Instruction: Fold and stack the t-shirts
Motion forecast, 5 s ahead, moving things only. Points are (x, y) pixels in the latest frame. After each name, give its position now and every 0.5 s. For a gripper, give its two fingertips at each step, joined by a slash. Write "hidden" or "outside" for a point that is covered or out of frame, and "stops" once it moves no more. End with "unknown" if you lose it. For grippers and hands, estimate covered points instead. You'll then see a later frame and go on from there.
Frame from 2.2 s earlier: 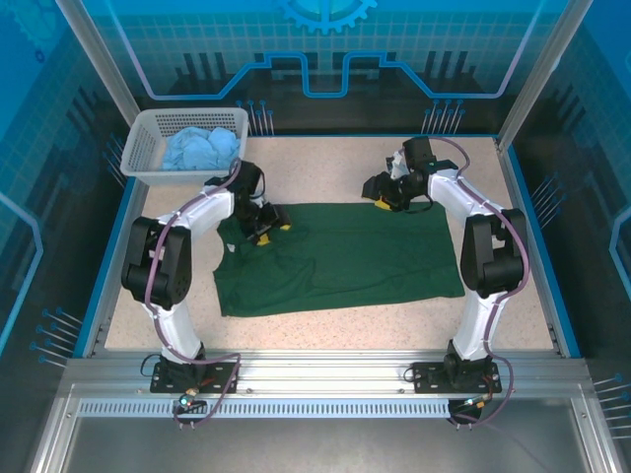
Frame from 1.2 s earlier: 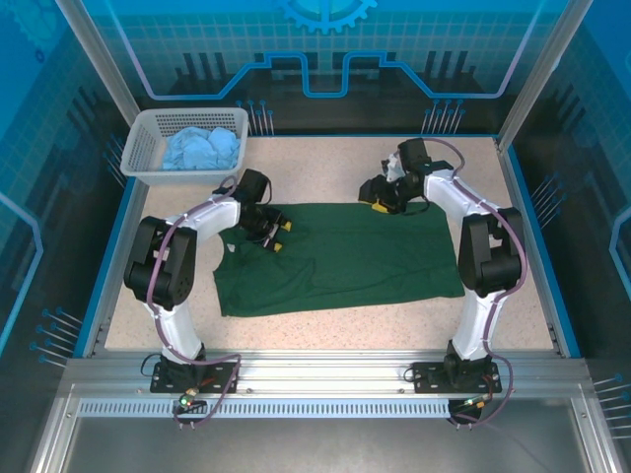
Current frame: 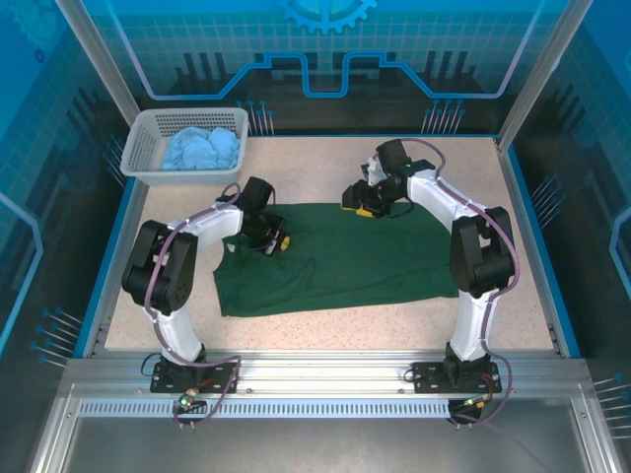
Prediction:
dark green t-shirt: (335, 257) (335, 257) (335, 257) (335, 257) (337, 257) (341, 257) (345, 257) (356, 251) (364, 244) (350, 240) (342, 238)
robot's left gripper: (274, 239)/(274, 239) (289, 266)/(291, 263) (246, 223)/(256, 209) (243, 218)/(250, 215) (216, 219)/(227, 215) (223, 198)/(240, 191) (252, 228)/(272, 223) (266, 213)/(287, 210) (315, 171)/(334, 165) (333, 153)/(356, 145) (276, 89)/(302, 71)
robot's right gripper: (346, 205)/(360, 210) (347, 204)/(360, 210) (371, 204)/(385, 211) (412, 209)/(424, 219) (427, 209)/(440, 222) (431, 201)/(445, 214) (371, 238)/(396, 244) (371, 260)/(403, 262) (340, 274)/(369, 283) (288, 254)/(314, 269) (272, 226)/(297, 245)

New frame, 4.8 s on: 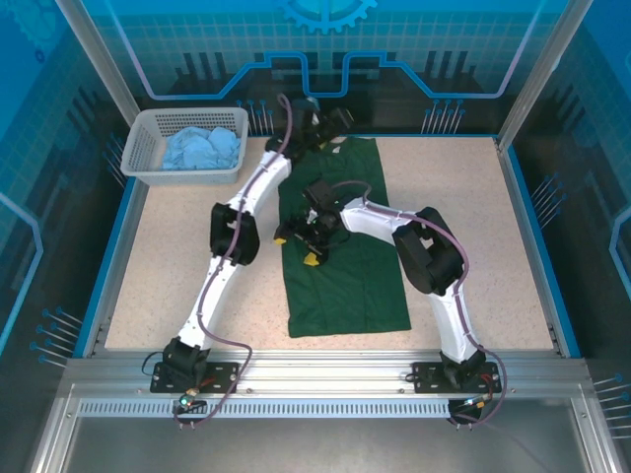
dark green t-shirt: (342, 238) (342, 238) (342, 237) (341, 237) (334, 237) (334, 237) (334, 237) (333, 238) (333, 238) (332, 240) (332, 229)
robot's left gripper: (312, 126)/(337, 113) (244, 118)/(268, 101) (274, 219)/(293, 213) (281, 206)/(300, 201) (257, 231)/(287, 224) (251, 293)/(270, 286) (259, 318)/(273, 312) (269, 318)/(279, 313) (276, 313)/(276, 313) (270, 323)/(270, 323) (272, 269)/(272, 269)
robot's right gripper: (280, 241)/(305, 259) (294, 206)/(319, 225) (368, 241)/(392, 257) (382, 261)/(406, 278) (382, 284)/(403, 300) (389, 310)/(407, 323) (386, 308)/(400, 317) (392, 315)/(406, 323) (397, 323)/(399, 324) (394, 337)/(394, 337) (393, 282)/(393, 282)

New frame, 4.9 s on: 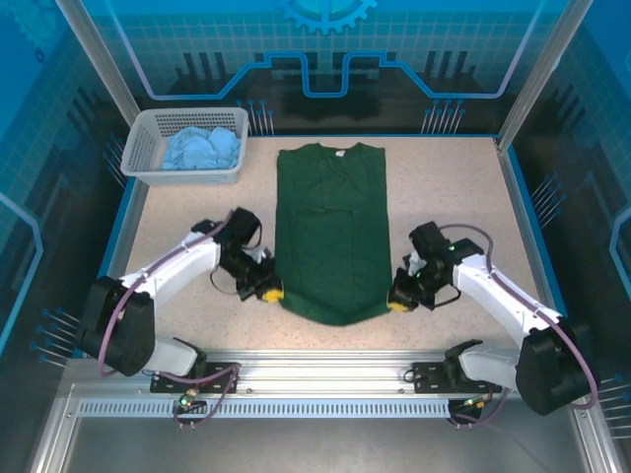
dark green t-shirt: (332, 235) (332, 209) (332, 207) (332, 205) (328, 220) (323, 235) (320, 243) stops
robot's left gripper: (270, 293)/(270, 293) (277, 220)/(277, 220) (270, 209)/(279, 204) (261, 199)/(276, 192) (283, 249)/(294, 246) (261, 291)/(276, 287) (265, 229)/(271, 227) (266, 235)/(272, 234) (241, 230)/(264, 224) (238, 302)/(257, 295) (249, 306)/(258, 301)
robot's right gripper: (393, 303)/(393, 303) (388, 222)/(388, 223) (383, 205)/(389, 211) (384, 203)/(394, 213) (366, 247)/(376, 255) (363, 283)/(377, 291) (374, 234)/(383, 240) (365, 232)/(369, 234) (371, 227)/(386, 236) (372, 283)/(389, 290) (377, 299)/(389, 304)

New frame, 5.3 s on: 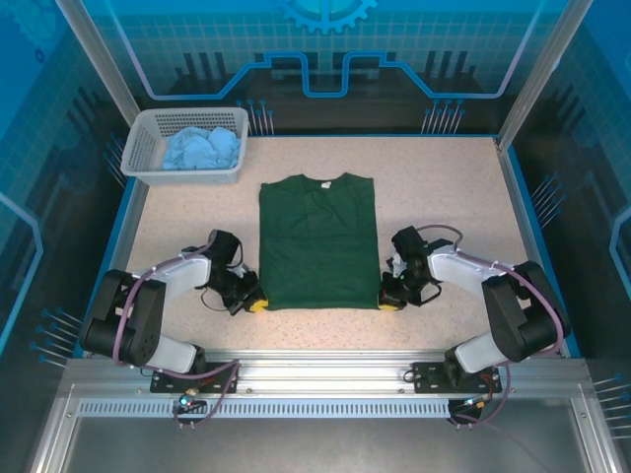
dark green t-shirt: (320, 243) (321, 260) (321, 235) (320, 222) (318, 212) (318, 214) (320, 229) (324, 258) (324, 258) (316, 257) (304, 255)
robot's left gripper: (253, 303)/(253, 303) (250, 313)/(250, 313) (259, 229)/(259, 229) (259, 180)/(263, 177) (241, 168)/(257, 157) (295, 210)/(306, 206) (275, 246)/(286, 243) (246, 273)/(262, 269) (285, 210)/(287, 210) (260, 222)/(268, 220) (233, 189)/(265, 180)
robot's right gripper: (385, 305)/(385, 305) (388, 322)/(389, 322) (387, 237)/(387, 237) (379, 178)/(379, 178) (386, 176)/(398, 192) (338, 204)/(346, 211) (344, 244)/(353, 250) (360, 266)/(372, 272) (352, 219)/(356, 221) (374, 215)/(381, 220) (359, 212)/(382, 221)

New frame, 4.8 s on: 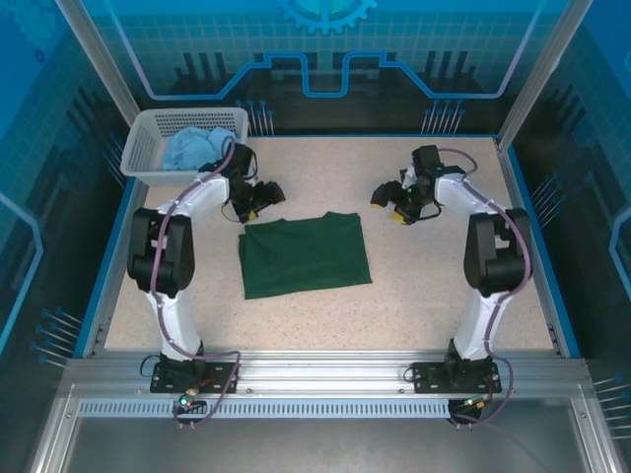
dark green t-shirt: (304, 255) (304, 255) (323, 244) (381, 208) (418, 187) (443, 178) (452, 175) stops
robot's left gripper: (243, 208)/(268, 201) (212, 219)/(246, 207) (194, 260)/(227, 242) (183, 272)/(218, 253) (182, 263)/(219, 246) (193, 251)/(231, 238) (199, 249)/(237, 238) (196, 240)/(235, 229) (130, 240)/(171, 222) (137, 265)/(173, 253) (159, 238)/(194, 229)
robot's right gripper: (376, 204)/(394, 216) (350, 240)/(370, 242) (363, 231)/(364, 231) (433, 184)/(433, 184) (462, 166)/(463, 166) (491, 172)/(491, 172) (501, 166)/(504, 167) (484, 157)/(508, 166) (447, 147)/(481, 161) (415, 230)/(449, 229) (411, 218)/(444, 216)

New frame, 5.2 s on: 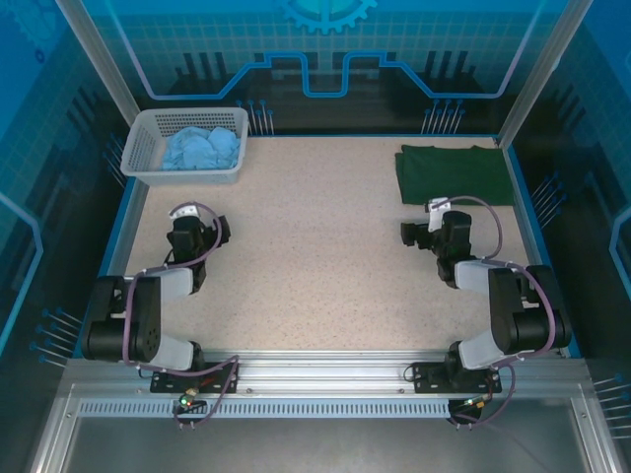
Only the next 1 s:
robot's left gripper: (167, 229)/(202, 221) (172, 223)/(207, 216) (189, 221)/(224, 220)

